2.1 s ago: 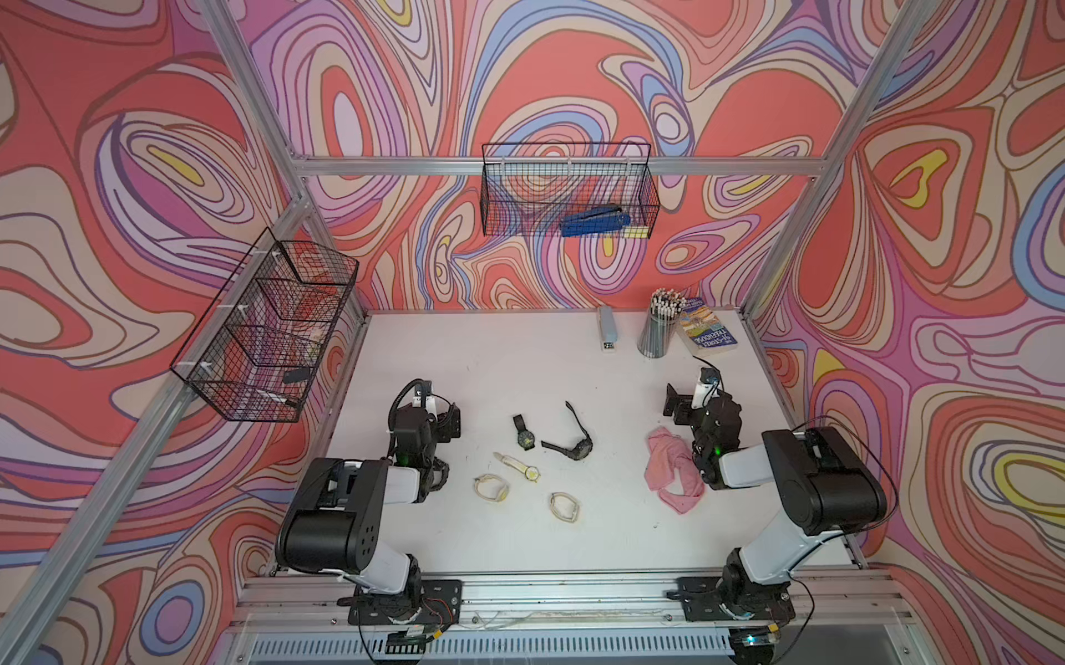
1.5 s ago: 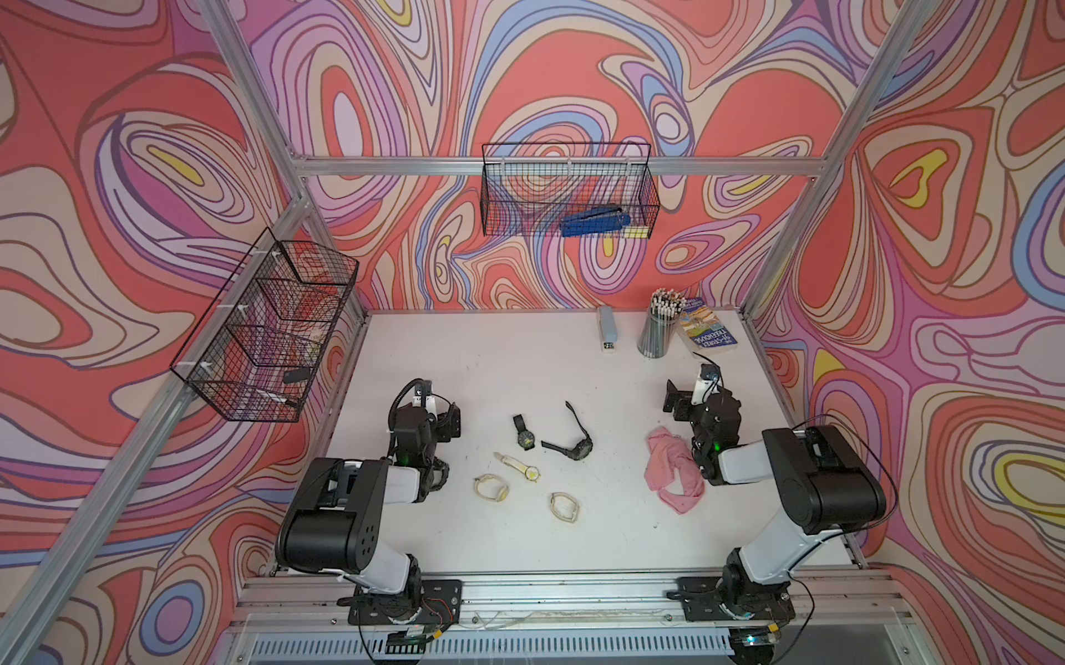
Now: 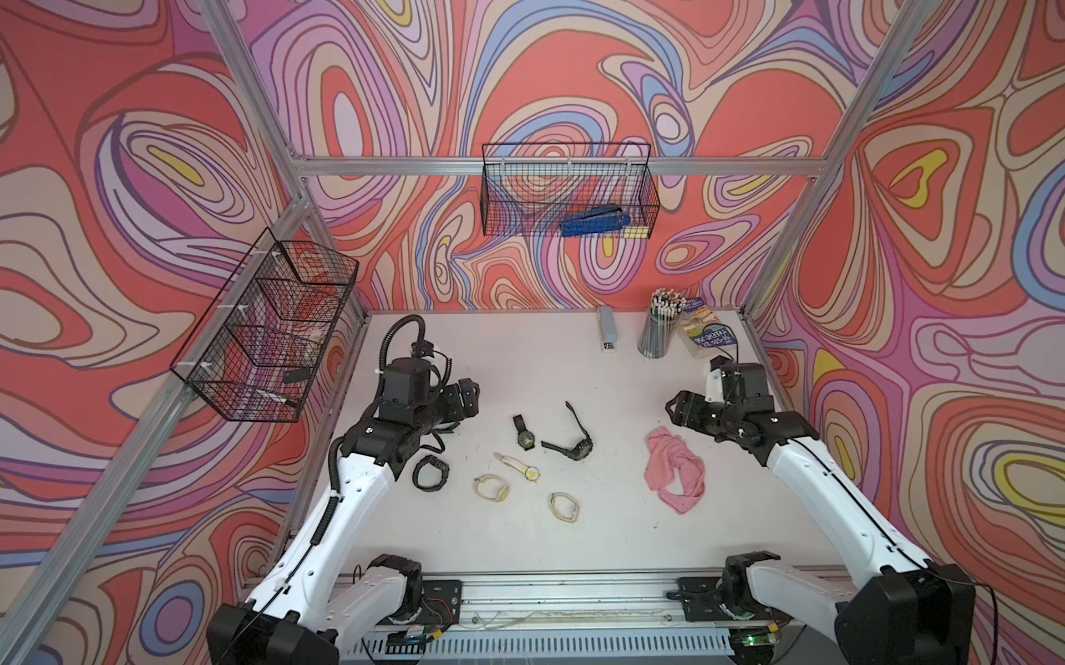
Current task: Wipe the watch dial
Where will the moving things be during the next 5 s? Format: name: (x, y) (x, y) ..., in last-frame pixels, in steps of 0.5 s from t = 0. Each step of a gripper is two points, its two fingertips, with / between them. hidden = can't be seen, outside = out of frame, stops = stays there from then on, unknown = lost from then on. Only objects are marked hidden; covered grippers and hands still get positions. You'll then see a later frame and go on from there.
black watch with long open strap: (574, 439) (574, 439) (574, 439) (574, 439) (574, 439) (574, 439) (575, 443) (576, 446) (581, 437) (589, 424) (599, 415)
left gripper: (476, 386)/(476, 409) (517, 414)/(519, 437) (554, 406)/(538, 432) (576, 416)/(554, 434) (592, 419)/(569, 434) (596, 424)/(574, 437) (593, 428)/(578, 437) (587, 430)/(578, 436) (588, 423)/(580, 431) (594, 414)/(588, 423) (601, 409)/(596, 419)
right gripper: (671, 401)/(671, 416) (652, 439)/(649, 456) (654, 446)/(651, 462) (651, 447)/(647, 464) (647, 447)/(644, 465) (646, 449)/(642, 465) (646, 449)/(641, 465) (648, 443)/(645, 455) (650, 436)/(649, 444) (653, 432)/(651, 440) (646, 428)/(646, 435)

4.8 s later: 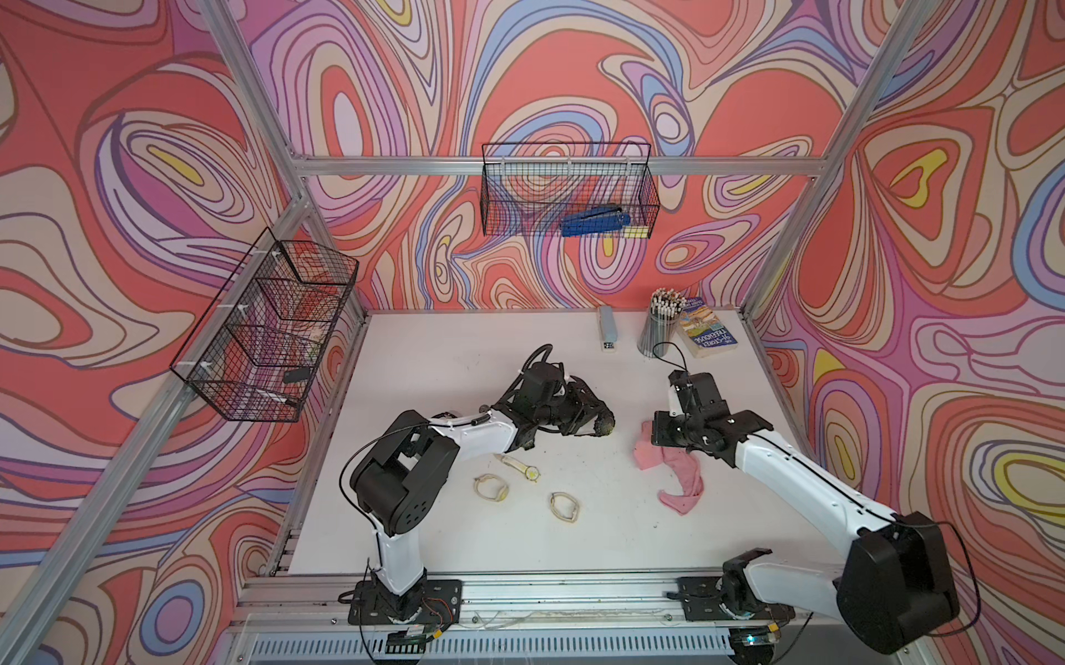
black watch with long open strap: (594, 416) (606, 414) (604, 414) (607, 412) (606, 409) (609, 404) stops
pink cloth: (669, 464) (649, 465) (641, 464) (637, 465) (634, 465) (631, 464) stops
left gripper: (597, 409)/(592, 419) (607, 409)/(602, 419) (607, 409)/(602, 419) (609, 409)/(604, 419) (607, 406)/(602, 416) (609, 402)/(604, 412) stops
right gripper: (654, 429)/(652, 437) (634, 426)/(636, 432) (622, 424)/(624, 431) (621, 426)/(622, 432) (614, 426)/(616, 432) (617, 416)/(619, 422) (620, 420)/(622, 426) (618, 421)/(620, 427) (623, 414)/(624, 421) (619, 416)/(621, 422) (615, 421)/(617, 428)

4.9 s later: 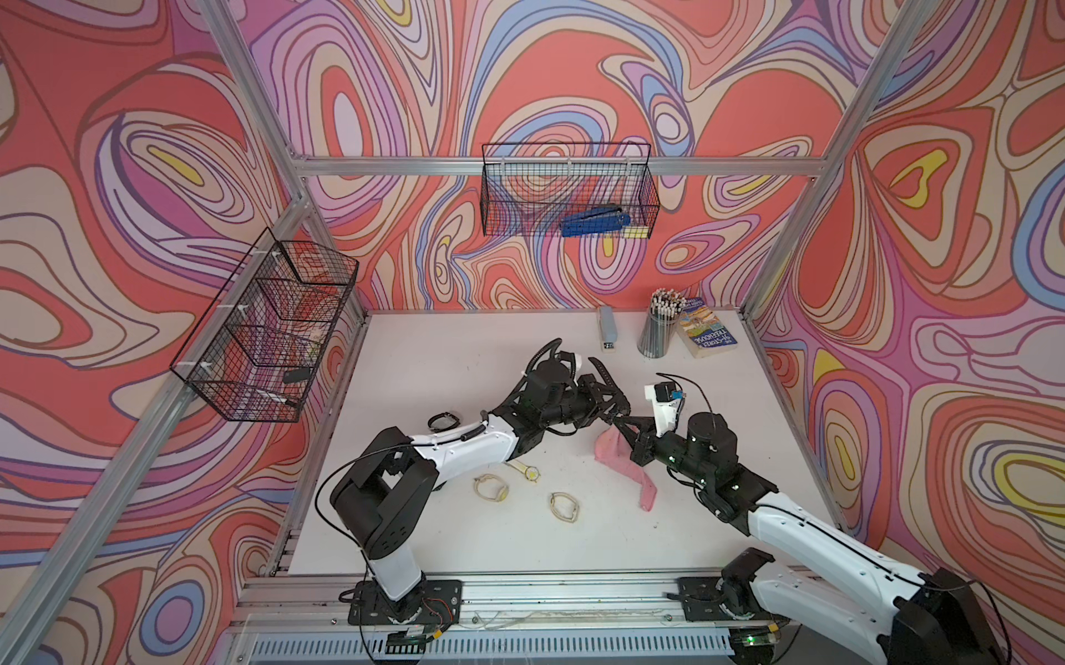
pink cloth: (626, 462) (626, 463) (626, 464) (622, 461) (617, 458) (612, 455) (610, 450) (608, 445) stops
right gripper: (614, 419)/(616, 426) (621, 431)/(622, 438) (628, 443)/(628, 451) (624, 440)/(624, 448) (617, 434)/(618, 441) (610, 427)/(612, 434) (607, 422)/(609, 428) (605, 417)/(607, 424) (609, 413)/(611, 419) (622, 410)/(622, 416) (620, 413)/(621, 420)

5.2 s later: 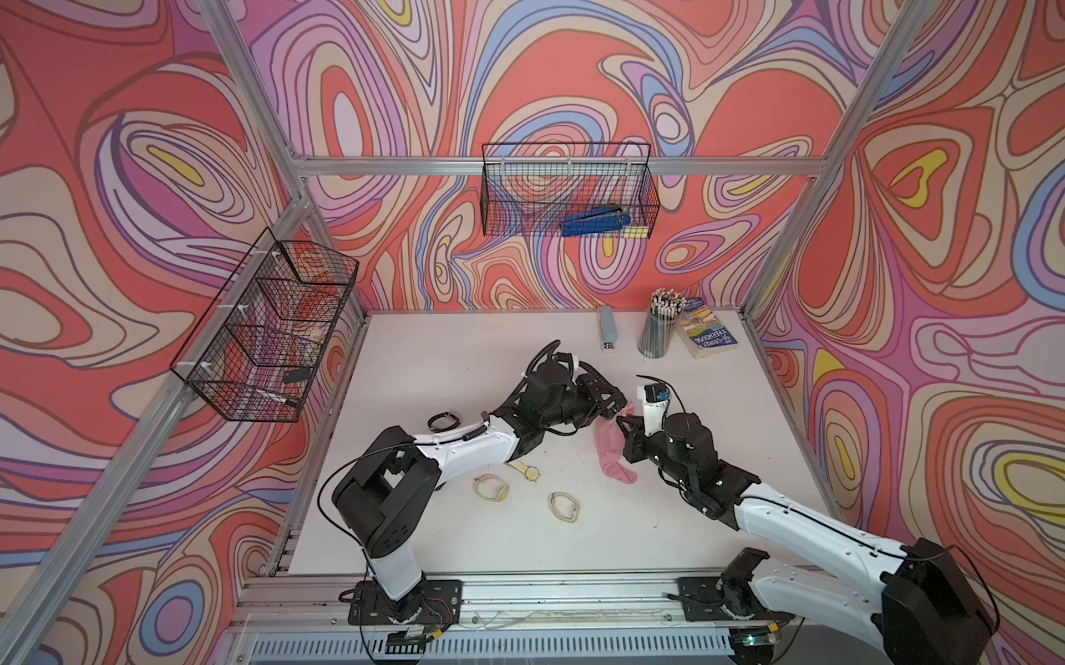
black watch with long open strap: (606, 394) (611, 391) (610, 397) (615, 405) (612, 404) (612, 401) (611, 414) (588, 408) (575, 410) stops
pink cloth: (614, 444) (617, 442) (620, 443) (625, 449) (617, 456) (619, 451) (636, 444) (651, 437) stops
left gripper: (606, 391)/(601, 401) (611, 387)/(606, 397) (610, 393)/(605, 403) (615, 400)/(610, 410) (612, 399)/(607, 409) (612, 397)/(606, 407) (612, 408)/(605, 416) (591, 396)/(583, 404) (580, 397)/(571, 404) (582, 393)/(567, 404) (575, 386)/(547, 409)
right gripper: (616, 416)/(617, 422) (622, 412)/(624, 419) (628, 415)/(628, 422) (637, 433)/(637, 439) (621, 432)/(622, 439) (628, 421)/(628, 428) (649, 420)/(647, 428) (663, 414)/(663, 423) (661, 418)/(661, 424) stops

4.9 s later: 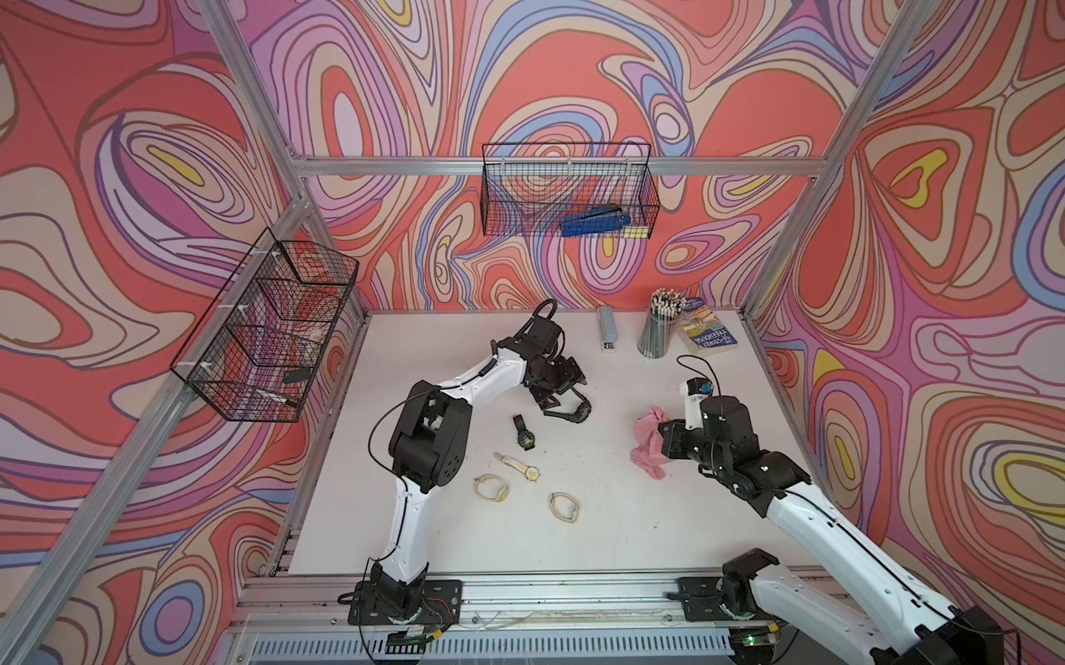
left gripper: (582, 381)/(554, 404) (544, 408)/(518, 428) (532, 419)/(508, 436) (527, 417)/(509, 429) (521, 421)/(511, 427) (519, 421)/(509, 429) (519, 419)/(501, 422) (521, 422)/(504, 425) (523, 424)/(507, 427) stops

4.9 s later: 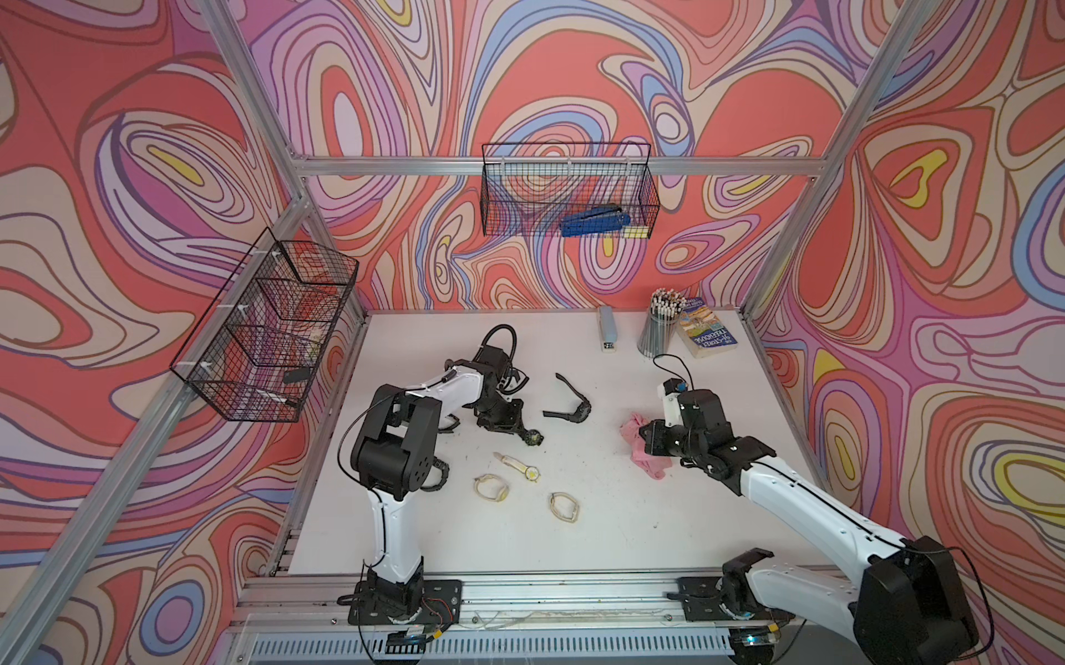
small dark watch: (527, 434) (533, 434) (557, 438) (579, 443) (586, 446) (587, 447) stops
pink cloth: (647, 446) (647, 446) (650, 443) (672, 432) (640, 440) (616, 450) (617, 452) (620, 453) (621, 454) (631, 457) (642, 461)
left gripper: (521, 426)/(513, 431) (525, 427)/(518, 433) (548, 431)/(542, 438) (569, 437)/(564, 444) (577, 441)/(572, 448) (579, 442)/(574, 450) stops
right gripper: (639, 429)/(639, 436) (639, 429)/(639, 436) (648, 424)/(648, 432) (667, 405)/(667, 413) (630, 425)/(630, 433) (599, 441)/(599, 449) (593, 441)/(594, 450) (593, 441)/(595, 450) (594, 442)/(596, 451) (606, 448)/(608, 456) (617, 454)/(621, 461)

